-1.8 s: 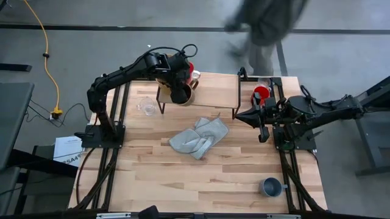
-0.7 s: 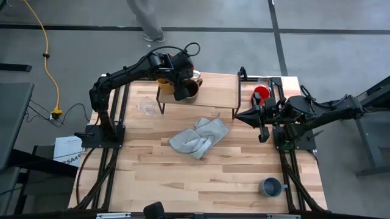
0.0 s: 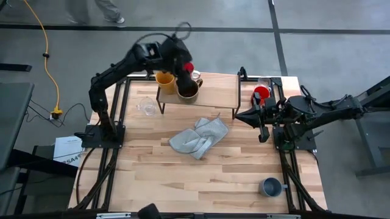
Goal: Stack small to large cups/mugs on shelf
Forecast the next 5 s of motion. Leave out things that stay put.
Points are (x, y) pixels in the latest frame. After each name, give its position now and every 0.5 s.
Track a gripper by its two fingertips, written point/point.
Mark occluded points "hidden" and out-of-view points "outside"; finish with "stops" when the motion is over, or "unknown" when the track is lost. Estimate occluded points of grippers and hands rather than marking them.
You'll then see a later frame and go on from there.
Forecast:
robot's left gripper: (186, 64)/(190, 73) (194, 78)/(195, 78) (186, 110)/(186, 111) (190, 117)/(190, 117) (196, 110)/(196, 110) (194, 104)/(194, 104) (191, 101)/(191, 101) (189, 99)/(189, 99) (198, 113)/(198, 113) (174, 108)/(174, 108) (151, 100)/(151, 100)
robot's right gripper: (236, 117)/(236, 117) (235, 117)/(235, 117) (235, 117)/(235, 117) (235, 116)/(235, 116) (235, 116)/(235, 116) (235, 116)/(235, 116) (235, 116)/(235, 116) (235, 116)/(235, 116) (235, 116)/(235, 116) (236, 114)/(236, 114) (237, 106)/(237, 106)

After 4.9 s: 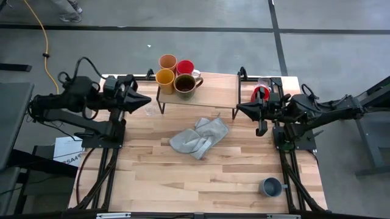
red mug: (261, 96) (261, 96) (261, 96) (261, 96) (261, 96) (260, 96) (260, 97) (259, 97) (250, 81) (239, 79) (225, 99)
robot's left gripper: (152, 100)/(152, 100) (150, 99)/(150, 99) (151, 98)/(151, 99) (151, 98)/(151, 99) (151, 98)/(151, 99) (151, 98)/(151, 99) (151, 98)/(151, 99) (151, 98)/(151, 99) (151, 98)/(151, 99) (154, 100)/(154, 100) (163, 103)/(163, 103)
robot's right gripper: (237, 106)/(237, 106) (237, 106)/(237, 106) (241, 90)/(241, 90) (264, 91)/(265, 91) (261, 95)/(271, 97) (262, 98)/(268, 104) (263, 99)/(267, 102) (266, 99)/(266, 99) (269, 73)/(269, 73) (242, 76)/(242, 76) (227, 100)/(227, 100)

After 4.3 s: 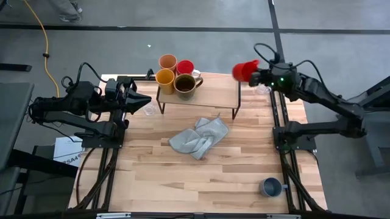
red mug: (245, 71) (231, 91) (217, 111) (211, 112) (210, 100) (210, 88) (210, 81) (211, 76) stops
robot's left gripper: (151, 98)/(151, 99) (161, 103)/(161, 103) stops
robot's right gripper: (254, 69)/(254, 69) (233, 88)/(233, 88) (218, 111)/(218, 111) (219, 109)/(219, 109) (219, 108)/(219, 108) (218, 82)/(218, 82) (219, 71)/(219, 71) (222, 71)/(222, 71) (217, 71)/(217, 71) (215, 71)/(218, 71) (213, 70)/(219, 70)

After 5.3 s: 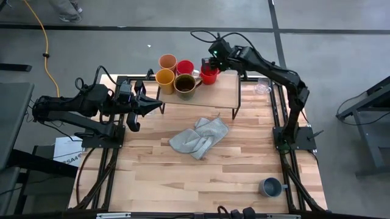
robot's right gripper: (211, 65)/(217, 64) (221, 82)/(228, 77) (231, 102)/(235, 97) (230, 102)/(232, 95) (229, 105)/(231, 97) (229, 108)/(230, 100) (243, 151)/(244, 145) (268, 177)/(267, 169) (272, 182)/(270, 174) (272, 182)/(271, 175) (273, 179)/(273, 179)

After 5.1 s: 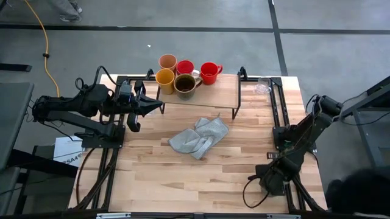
blue-gray mug: (272, 187) (238, 164) (209, 136) (198, 119) (197, 113) (197, 113) (203, 102) (209, 93) (214, 92) stops
robot's right gripper: (272, 178)/(272, 178) (241, 158)/(241, 158) (209, 127)/(209, 127) (203, 110)/(203, 110) (204, 107)/(204, 107) (204, 107)/(204, 107) (209, 96)/(209, 96) (221, 85)/(221, 85) stops

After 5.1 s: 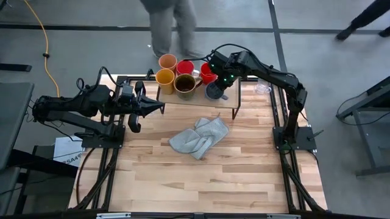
robot's right gripper: (219, 87)/(220, 86) (215, 85)/(217, 84) (213, 82)/(218, 78) (220, 92)/(221, 91) (222, 106)/(222, 106) (221, 107)/(221, 107) (222, 97)/(222, 97) (218, 96)/(218, 96) (217, 96)/(217, 96) (227, 103)/(227, 103) (233, 104)/(233, 104)

